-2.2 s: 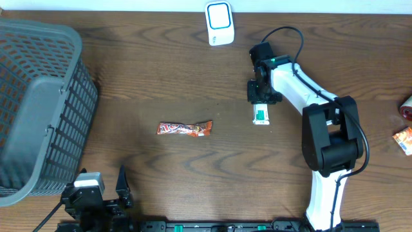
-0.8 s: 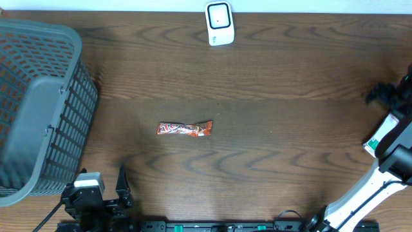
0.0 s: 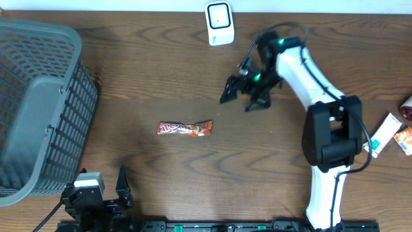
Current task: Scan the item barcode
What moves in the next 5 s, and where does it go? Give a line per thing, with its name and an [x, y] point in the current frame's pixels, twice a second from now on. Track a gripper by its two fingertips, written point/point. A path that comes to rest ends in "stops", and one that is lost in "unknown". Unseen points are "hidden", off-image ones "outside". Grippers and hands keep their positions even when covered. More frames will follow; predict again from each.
red candy bar: [185, 128] [185, 128] [184, 131] [192, 130] [255, 134] hidden hidden [236, 142] [232, 145] [231, 145] [238, 143]
robot's right gripper: [221, 102]/[244, 111] [188, 121]/[209, 131] [197, 132]/[199, 133] [204, 130]/[204, 130] [267, 135]/[267, 135] [293, 119]/[293, 119] [269, 125]/[269, 125] [205, 167]/[228, 150] [233, 154]/[233, 154] [254, 148]/[254, 148] [235, 115]/[235, 115]

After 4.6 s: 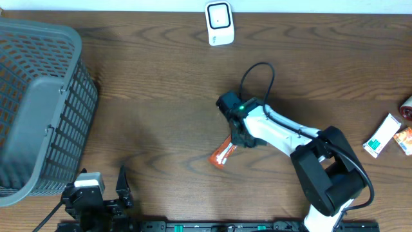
red candy bar: [231, 145] [240, 142] [240, 143] [238, 144] [236, 146] [236, 146] [236, 146] [241, 145] [250, 144] stops
robot's left gripper: [87, 170]/[122, 167] [91, 176]/[125, 173] [93, 179]/[127, 176] stops
robot's right gripper: [251, 140]/[251, 140] [235, 118]/[235, 118] [232, 119]/[232, 119] [240, 138]/[240, 138] [245, 130]/[245, 130] [227, 128]/[227, 128] [222, 138]/[222, 138] [230, 131]/[230, 131] [228, 132]/[228, 132] [229, 134]/[229, 134] [238, 135]/[238, 135]

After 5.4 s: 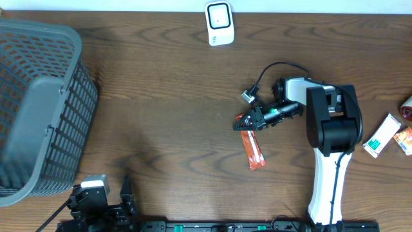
robot's right gripper: [234, 128]/[234, 128] [241, 130]/[241, 130] [243, 138]/[243, 138] [244, 146]/[244, 146] [246, 140]/[246, 140] [248, 131]/[248, 131] [247, 143]/[253, 144] [251, 142]/[271, 139] [255, 153]/[278, 152] [249, 150]/[272, 148] [248, 152]/[255, 151]

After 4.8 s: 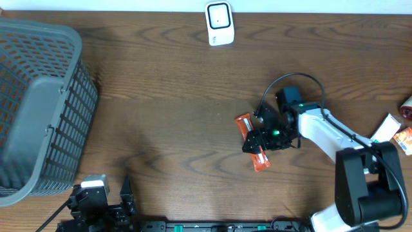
red candy bar: [252, 142] [246, 144] [249, 147] [250, 150] [250, 150] [250, 150] [250, 150] [250, 150] [250, 152] [239, 149] [225, 146]
robot's right gripper: [244, 150]/[263, 148] [250, 155]/[250, 155] [259, 156]/[259, 156] [255, 150]/[267, 144] [247, 159]/[270, 149] [244, 159]/[266, 153] [239, 158]/[258, 151] [242, 160]/[257, 155] [251, 161]/[251, 161] [238, 151]/[238, 151] [233, 152]/[233, 152]

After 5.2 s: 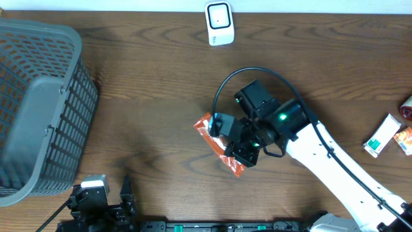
red candy bar: [220, 145] [214, 121] [229, 64] [240, 22] [234, 19] [231, 23] [229, 37] [279, 55] [360, 122] [377, 126] [378, 124]
robot's right gripper: [225, 154]/[225, 154] [220, 126]/[220, 126] [241, 60]/[241, 60] [246, 23]/[246, 23] [239, 19]/[239, 19] [238, 23]/[238, 23] [236, 33]/[236, 33] [299, 56]/[299, 56] [361, 121]/[361, 121] [371, 121]/[392, 143] [369, 34]/[398, 38]

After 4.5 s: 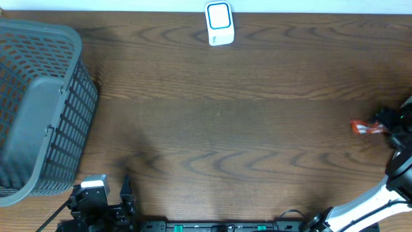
robot's left gripper: [93, 179]/[127, 176] [93, 179]/[127, 176] [93, 179]/[127, 176] [93, 179]/[127, 176] [93, 179]/[127, 176] [93, 179]/[127, 176] [93, 179]/[127, 176] [93, 179]/[127, 176] [93, 179]/[127, 176] [93, 179]/[127, 176] [97, 150]/[131, 152]
robot's right gripper: [371, 121]/[392, 143] [369, 34]/[398, 38] [338, 93]/[378, 84] [305, 174]/[357, 143] [293, 193]/[338, 160] [296, 154]/[348, 132] [295, 129]/[337, 119] [291, 133]/[327, 129] stops

